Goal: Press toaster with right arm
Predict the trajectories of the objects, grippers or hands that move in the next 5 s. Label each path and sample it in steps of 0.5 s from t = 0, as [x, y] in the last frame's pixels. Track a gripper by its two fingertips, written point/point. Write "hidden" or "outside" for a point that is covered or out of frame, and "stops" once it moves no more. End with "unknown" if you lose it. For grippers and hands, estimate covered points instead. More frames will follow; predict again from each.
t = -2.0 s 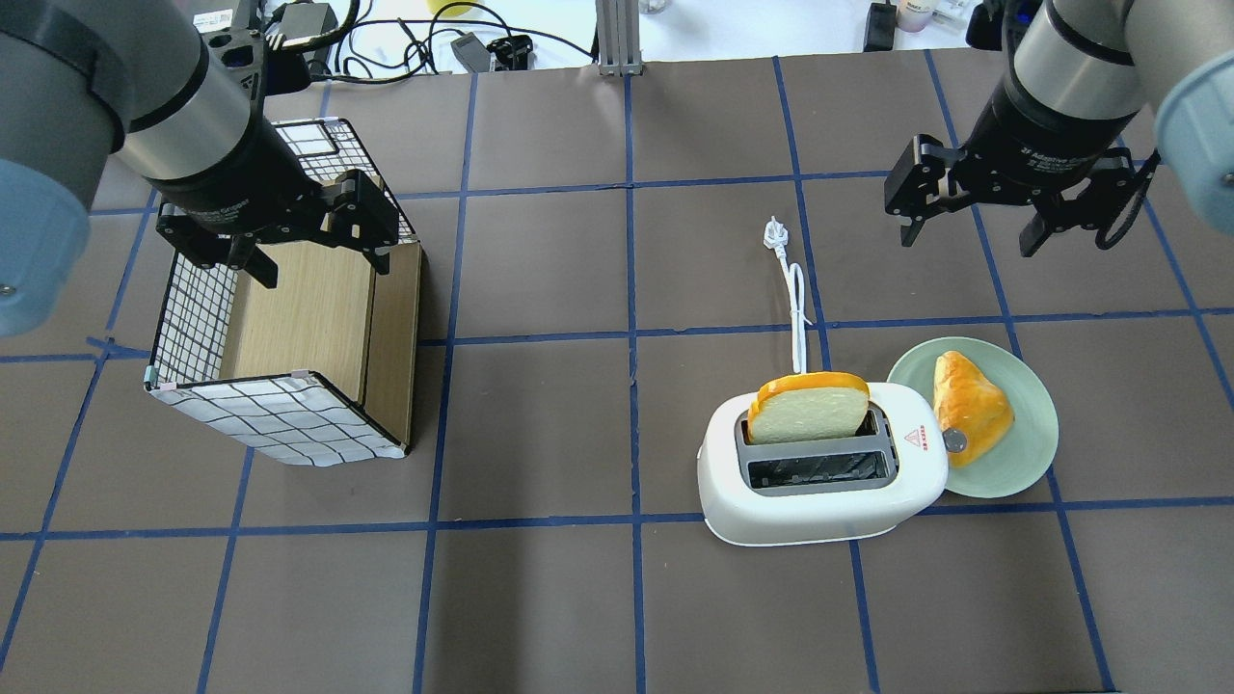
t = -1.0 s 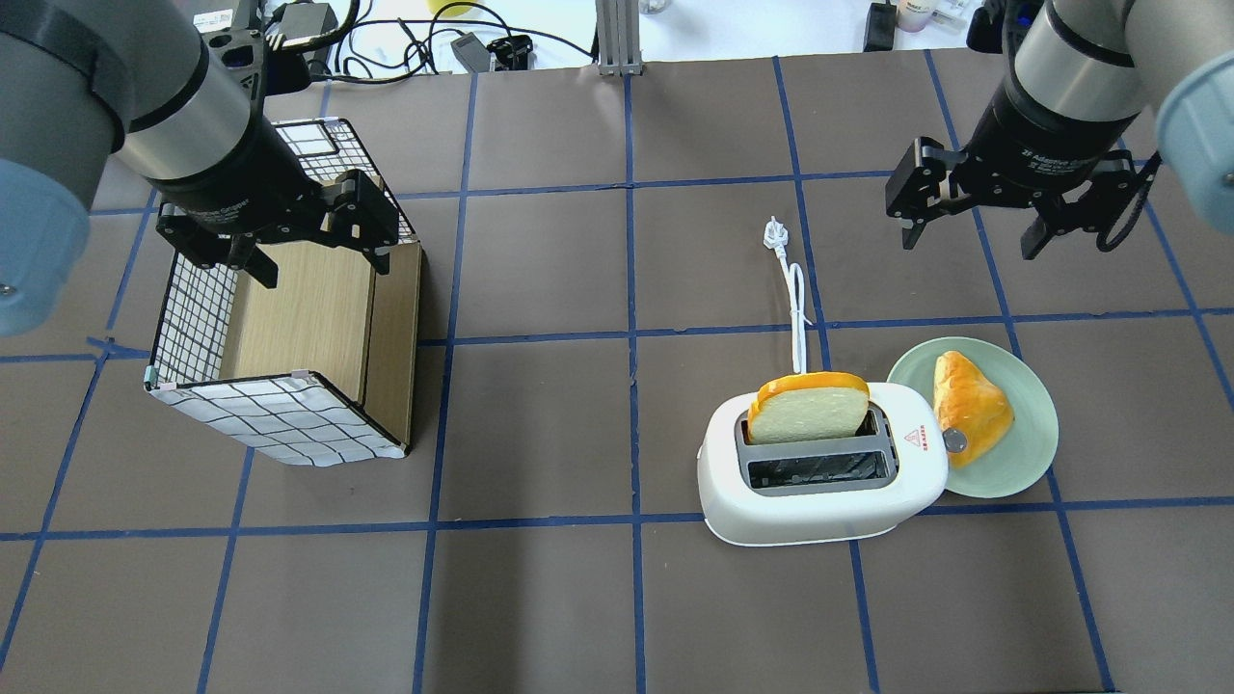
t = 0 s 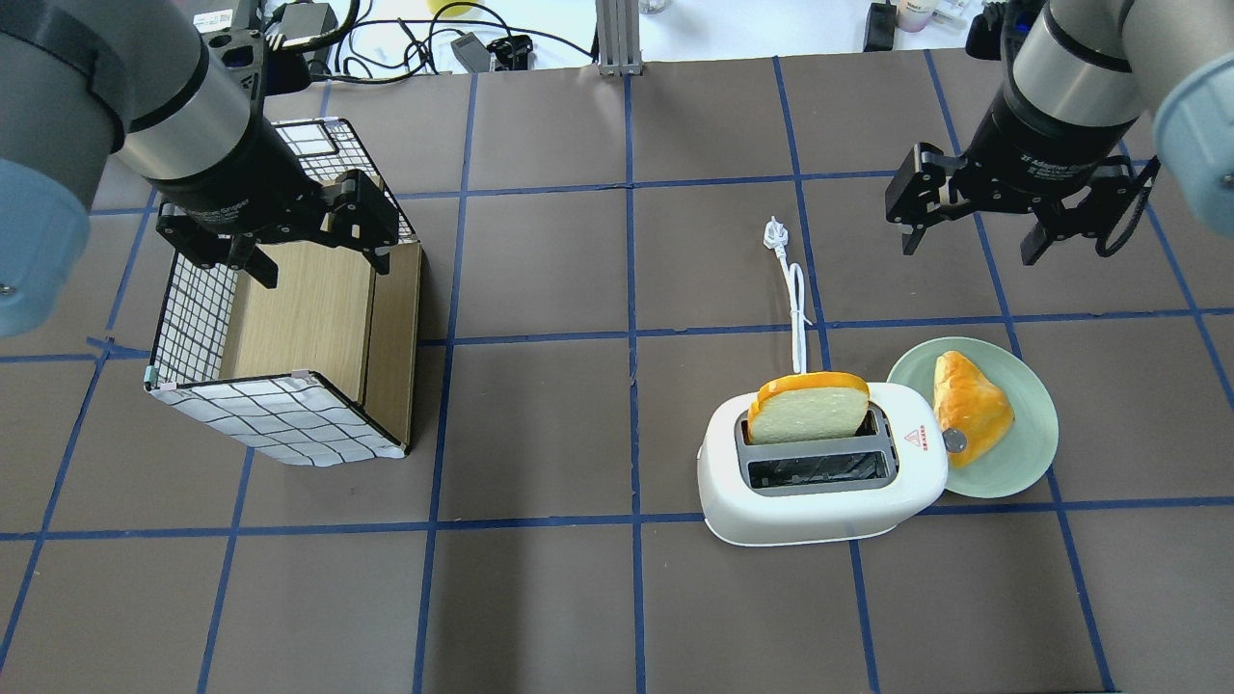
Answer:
robot's right gripper: [912, 245]/[1021, 255] [911, 246]/[1021, 256] [916, 247]/[1015, 257] [936, 261]/[990, 266] [966, 276]/[967, 276] [986, 310]/[987, 310] [988, 363]/[988, 363] [974, 411]/[975, 412] [961, 450]/[962, 450] [959, 459]/[960, 459] [965, 470]/[965, 470]

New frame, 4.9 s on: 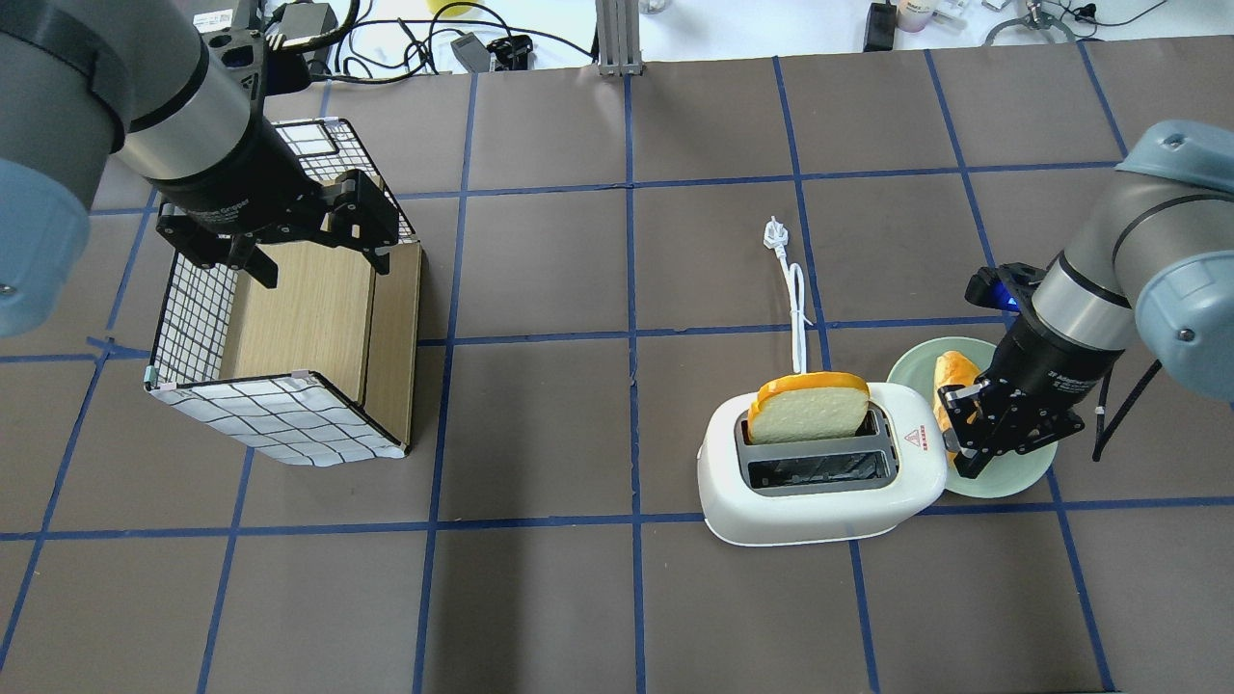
robot's right gripper: [963, 468]/[963, 468] [973, 477]/[973, 478] [967, 479]/[967, 479] [973, 477]/[973, 477] [978, 457]/[979, 457] [964, 455]/[964, 455] [953, 465]/[954, 466] [948, 465]/[948, 465] [948, 460]/[948, 460] [970, 447]/[971, 448] [1009, 387]/[1046, 394]

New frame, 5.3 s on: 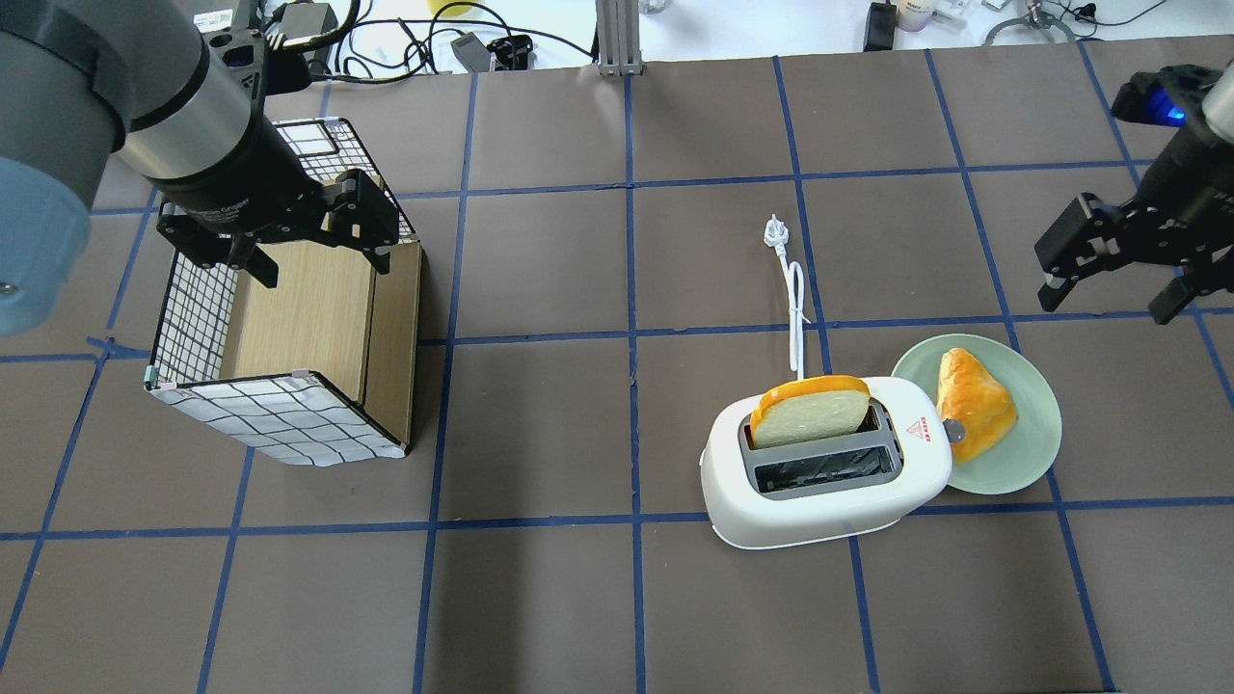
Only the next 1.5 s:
robot's right gripper: [1046, 309]/[1144, 322] [1061, 242]/[1176, 258] [959, 229]/[1072, 244] [905, 233]/[1016, 247]

